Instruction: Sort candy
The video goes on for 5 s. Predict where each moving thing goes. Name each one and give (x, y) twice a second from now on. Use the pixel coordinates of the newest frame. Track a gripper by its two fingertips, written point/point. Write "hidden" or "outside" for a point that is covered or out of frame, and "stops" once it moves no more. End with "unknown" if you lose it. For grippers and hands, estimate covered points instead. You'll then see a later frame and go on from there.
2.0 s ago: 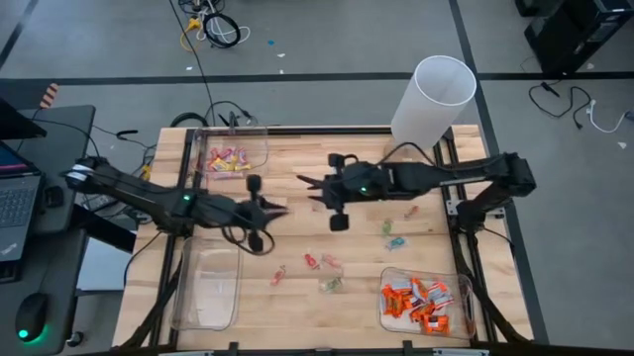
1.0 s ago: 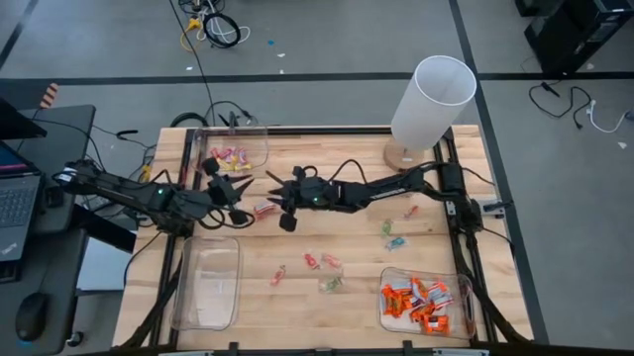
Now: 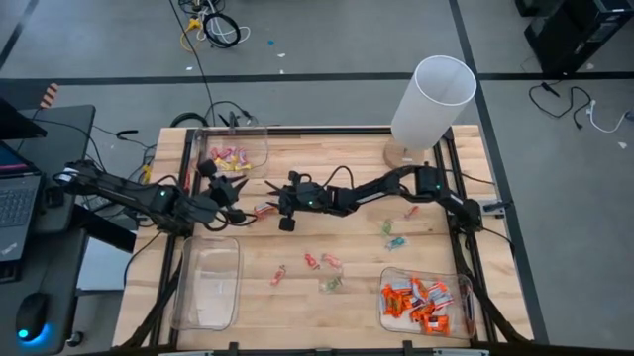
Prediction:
orange and white wrapped candy bar: (265, 207) (265, 207) (265, 207) (265, 207) (265, 207) (264, 207) (263, 204) (270, 200) (325, 218) (369, 244) (395, 269)
robot's right gripper: (267, 202)/(268, 195) (270, 208)/(271, 198) (270, 209)/(272, 199) (271, 211)/(272, 201) (272, 210)/(273, 200) (272, 206)/(273, 203) (272, 204)/(272, 203) (274, 196)/(274, 196) (333, 210)/(333, 210) (384, 244)/(384, 244) (408, 266)/(408, 266)

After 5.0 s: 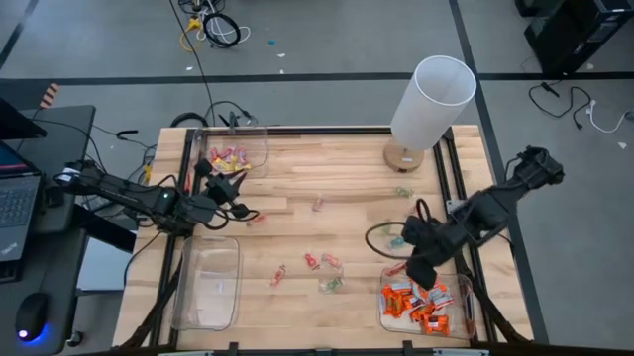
orange and white wrapped candy bar: (395, 269) (419, 281) (433, 292) hidden hidden hidden hidden hidden (426, 317) stops
robot's left gripper: (244, 170)/(247, 173) (247, 170)/(249, 173) (247, 169)/(249, 172) (247, 169)/(249, 172) (247, 169)/(249, 172) (247, 169)/(249, 172) (247, 169)/(249, 172) (250, 173)/(252, 176) (265, 206)/(265, 210) stops
robot's right gripper: (408, 266)/(408, 266) (441, 275)/(441, 275) (463, 306)/(463, 306) (460, 315)/(460, 315) (458, 318)/(458, 318) (452, 315)/(452, 315) (444, 320)/(445, 317) (444, 311)/(447, 307) (408, 264)/(411, 260) (365, 216)/(367, 212) (333, 180)/(335, 176)

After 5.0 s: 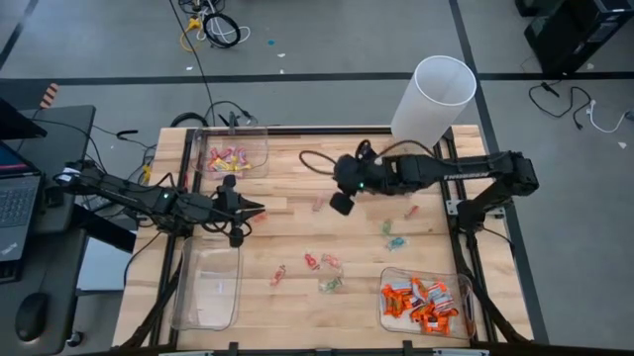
pink wrapped hard candy: (318, 205) hidden hidden hidden hidden hidden hidden hidden hidden (286, 255) (285, 253)
robot's left gripper: (264, 207)/(265, 210) (264, 203)/(265, 206) (263, 200)/(264, 204) (265, 203)/(266, 206) (266, 203)/(267, 206) (266, 203)/(267, 206) (266, 203)/(267, 207) (266, 203)/(267, 207) (267, 204)/(268, 207) (271, 223)/(271, 228) (276, 230)/(272, 243)
robot's right gripper: (333, 180)/(335, 176) (321, 177)/(323, 173) (313, 191)/(315, 187) (311, 205)/(312, 201) (312, 213)/(313, 204) (315, 214)/(318, 204) (315, 216)/(318, 207) (317, 212)/(317, 211) (312, 211)/(312, 211) (290, 250)/(290, 250) (287, 252)/(287, 252)

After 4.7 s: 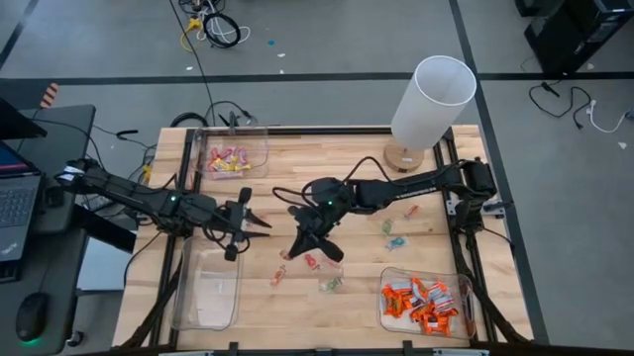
pink wrapped hard candy: (286, 255) (284, 251) (281, 247) (279, 243) (280, 242) (270, 253) (255, 260) (238, 256) (224, 254) stops
robot's left gripper: (272, 228)/(270, 235) (278, 234)/(274, 247) (280, 235)/(276, 249) (280, 237)/(276, 248) (278, 242)/(278, 244) (269, 248)/(268, 251) (243, 274)/(243, 275) (239, 257)/(240, 258) (215, 264)/(215, 265) (213, 255)/(214, 256) (212, 253)/(214, 257)
robot's right gripper: (291, 257)/(291, 257) (285, 248)/(285, 248) (284, 245)/(284, 245) (284, 244)/(284, 244) (285, 245)/(282, 241) (296, 234)/(293, 227) (300, 231)/(297, 223) (299, 231)/(297, 223) (298, 231)/(295, 223) (297, 233)/(294, 225) (296, 236)/(293, 228)

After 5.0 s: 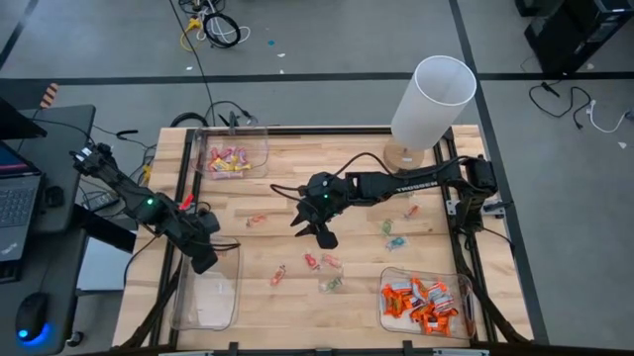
red wrapped hard candy: (278, 275) (278, 275) (278, 275) (278, 275) (278, 275) (278, 275) (280, 273) (282, 271) (283, 268) stops
robot's left gripper: (212, 253)/(214, 257) (208, 249)/(213, 258) (211, 252)/(216, 263) (231, 261)/(231, 273) (234, 258)/(233, 271) (239, 251)/(237, 265) (240, 248)/(239, 262) (242, 246)/(241, 260) (258, 246)/(256, 261) (261, 249)/(260, 264) (266, 246)/(266, 261)
robot's right gripper: (296, 236)/(293, 228) (296, 237)/(293, 229) (297, 245)/(293, 236) (291, 254)/(289, 245) (281, 267)/(279, 258) (285, 274)/(284, 265) (287, 271)/(287, 262) (288, 266)/(288, 266) (287, 251)/(287, 251) (287, 255)/(288, 250) (287, 262)/(290, 246)

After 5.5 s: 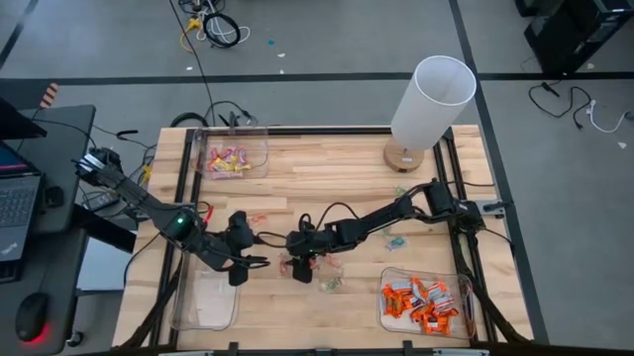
red wrapped hard candy: (283, 264) (284, 263) (284, 260) (281, 251) (276, 247) (268, 248) (267, 249) (266, 252) (249, 262) (221, 266) (204, 263)
robot's left gripper: (266, 244)/(267, 258) (266, 242)/(267, 257) (266, 241)/(268, 256) (266, 241)/(267, 256) (268, 240)/(269, 254) (272, 245)/(272, 258) (272, 251)/(272, 253) (269, 252)/(269, 255) (255, 264)/(254, 267) (225, 272)/(225, 275) (203, 267)/(204, 270)
robot's right gripper: (286, 264)/(288, 251) (287, 257)/(287, 254) (284, 252)/(284, 252) (283, 243)/(283, 243) (276, 248)/(276, 248) (272, 249)/(272, 249) (273, 251)/(273, 248) (282, 243)/(284, 235) (289, 232)/(291, 224) (298, 225)/(300, 217) (297, 226)/(300, 218)

